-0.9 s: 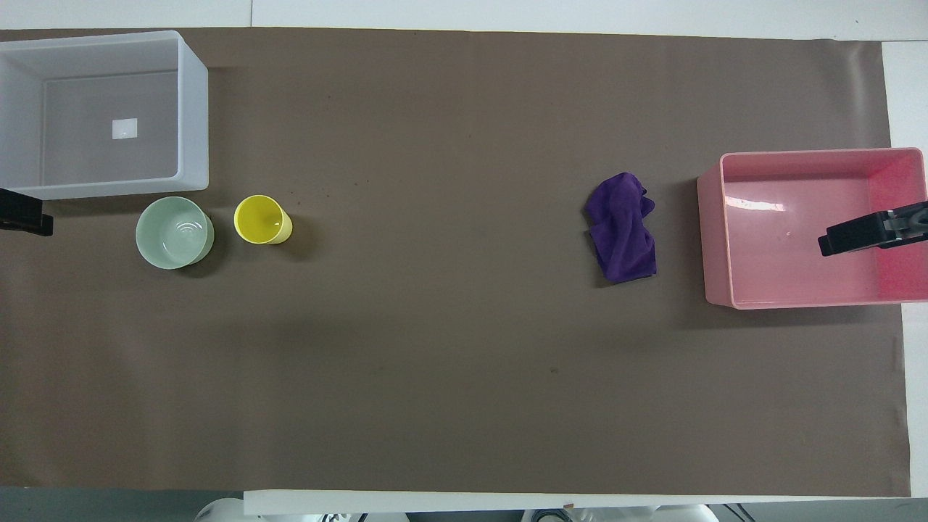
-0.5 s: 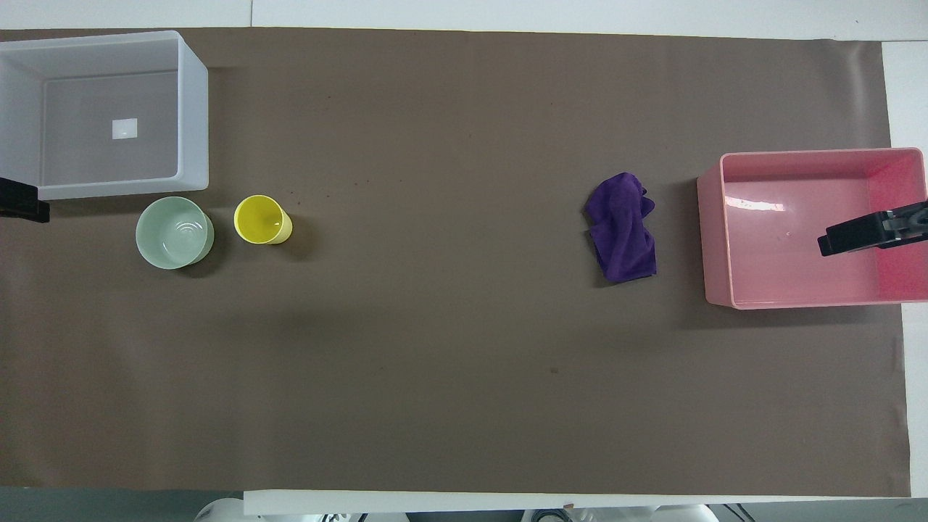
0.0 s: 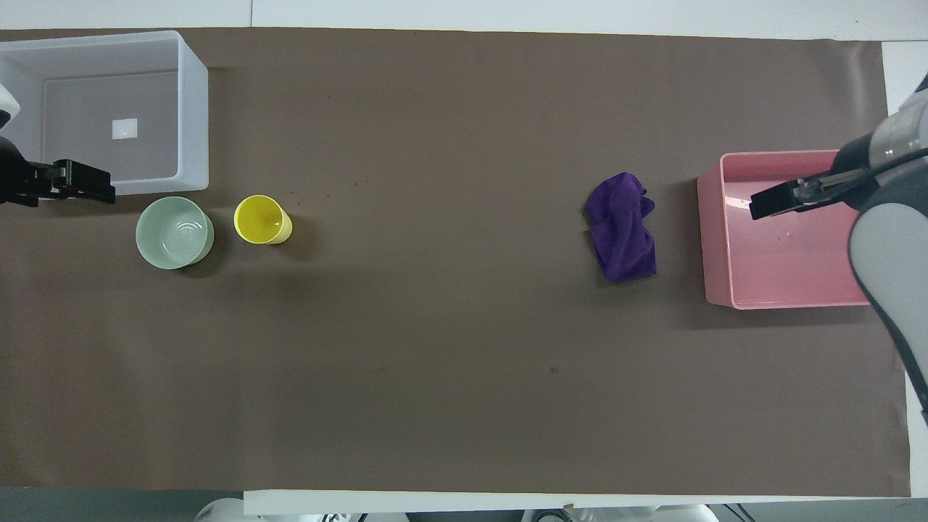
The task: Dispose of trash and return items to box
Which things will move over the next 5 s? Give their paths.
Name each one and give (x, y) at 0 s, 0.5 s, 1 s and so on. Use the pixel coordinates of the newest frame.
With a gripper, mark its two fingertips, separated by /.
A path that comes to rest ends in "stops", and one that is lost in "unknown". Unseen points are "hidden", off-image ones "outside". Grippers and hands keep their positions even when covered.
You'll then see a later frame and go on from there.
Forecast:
pale green bowl: (174, 233) (174, 233) (174, 233) (173, 234) (152, 228) (77, 121) (127, 115) stops
purple cloth: (621, 228) (621, 228) (621, 228) (626, 227) (658, 215) (764, 221) (856, 243) (799, 252) (768, 249) stops
robot's left gripper: (110, 195)/(38, 199) (103, 214)/(35, 222) (160, 249)/(105, 257) (174, 246)/(145, 251) (125, 239)/(122, 240) (48, 132)/(46, 133) (117, 128)/(110, 131) (103, 99)/(57, 118) (199, 142)/(142, 163) (266, 214)/(217, 231) (249, 228)/(226, 237)
robot's right gripper: (821, 196)/(753, 210) (692, 185)/(636, 195) (659, 200)/(609, 209) (631, 209)/(618, 212) (665, 193)/(659, 193) (780, 193)/(773, 193) (865, 224)/(858, 225) (812, 230)/(800, 231) (834, 219)/(779, 225) (815, 209)/(749, 211) (885, 228)/(805, 230)

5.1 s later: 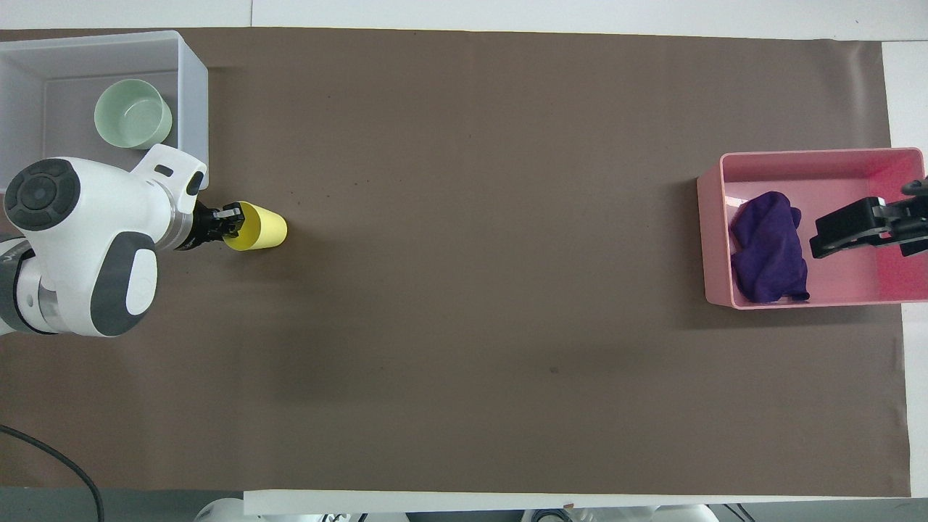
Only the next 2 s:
yellow cup: (255, 226) (199, 175) (63, 90) (122, 106) (123, 107)
robot's left gripper: (239, 229)/(226, 234) (187, 194)/(185, 195) (36, 100)/(35, 101) (100, 115)/(98, 117) (103, 112)/(60, 133)
robot's right gripper: (898, 242)/(815, 243) (899, 272)/(818, 280) stops

